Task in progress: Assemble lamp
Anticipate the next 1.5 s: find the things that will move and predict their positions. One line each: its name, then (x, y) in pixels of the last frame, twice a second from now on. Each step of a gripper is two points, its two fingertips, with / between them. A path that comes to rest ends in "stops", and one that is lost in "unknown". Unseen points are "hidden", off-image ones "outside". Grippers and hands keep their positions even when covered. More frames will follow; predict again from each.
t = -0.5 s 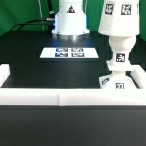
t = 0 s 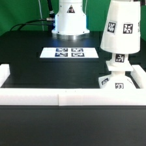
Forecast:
white lamp shade: (122, 28) (120, 38) (119, 46) (119, 50)
gripper: (138, 3)/(140, 3) (136, 18)/(138, 17) (134, 26)/(136, 26) (117, 25)/(144, 23)

